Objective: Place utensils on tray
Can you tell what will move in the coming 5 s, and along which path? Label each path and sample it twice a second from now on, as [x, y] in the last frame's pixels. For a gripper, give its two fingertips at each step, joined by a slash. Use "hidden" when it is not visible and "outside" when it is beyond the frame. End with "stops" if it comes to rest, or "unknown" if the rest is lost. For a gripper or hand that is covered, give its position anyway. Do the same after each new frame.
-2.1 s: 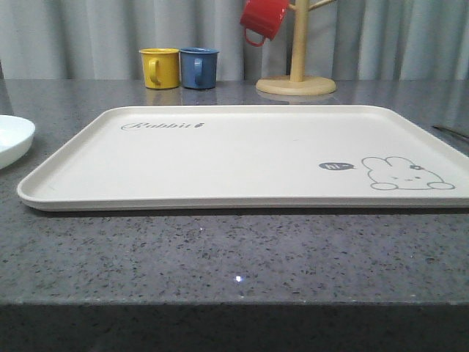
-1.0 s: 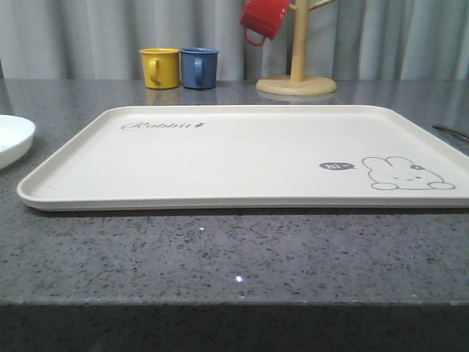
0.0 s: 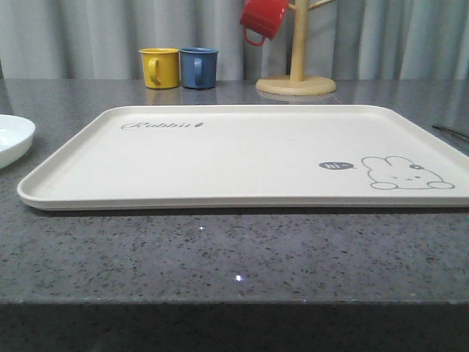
white plate: [12, 139] [12, 139] [12, 139] [12, 139] [12, 139] [11, 138] [1, 120] [35, 14] [179, 94] [193, 129] [190, 143]
left gripper: outside outside outside outside outside outside outside outside [223, 95]/[243, 107] [228, 133]/[247, 144] [216, 158]/[246, 172]

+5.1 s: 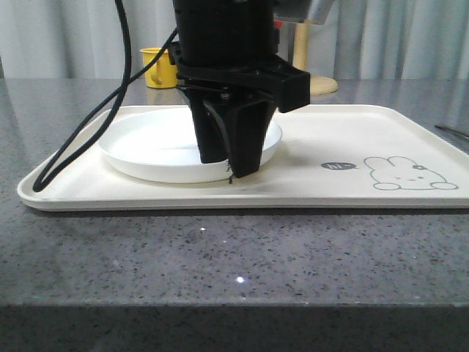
metal fork: [456, 133] [456, 133] [456, 133] [456, 133] [456, 133] [456, 133] [456, 133] [456, 133] [456, 133] [456, 133] [453, 107]
left gripper: [214, 161]/[245, 175] [205, 98]/[260, 120] [154, 25]/[178, 23] outside outside outside outside outside outside outside outside

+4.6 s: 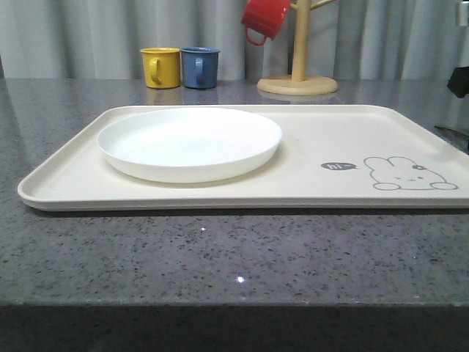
metal fork: [456, 133] [453, 101] [450, 70] [369, 108] [330, 144] [326, 153] stops
right gripper: outside outside [458, 74]/[468, 81] [354, 109]/[366, 112] [315, 143]/[326, 143] [306, 150]/[324, 149] [336, 100]/[371, 95] outside outside outside outside

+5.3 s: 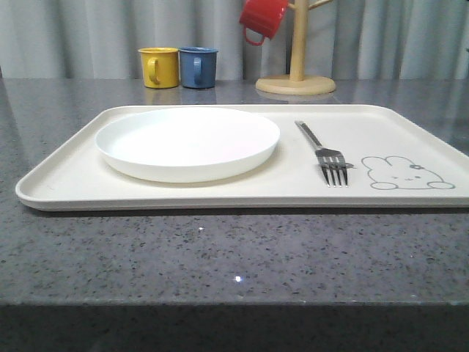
metal spoon: hidden hidden hidden hidden hidden hidden hidden hidden hidden [450, 26] [424, 136]
right gripper: outside outside [359, 153]/[374, 154] [352, 146]/[378, 147] [393, 75]/[431, 72] outside outside outside outside [454, 43]/[466, 47] [406, 134]/[419, 135]

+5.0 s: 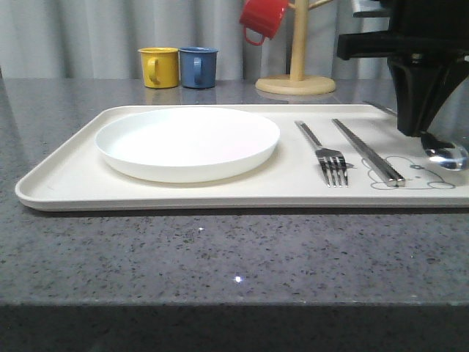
metal spoon: [424, 136] [421, 150] [422, 155] stops
right gripper: [406, 134]/[418, 136] [404, 147]/[416, 148] [393, 144]/[421, 145] outside outside outside outside outside outside outside outside

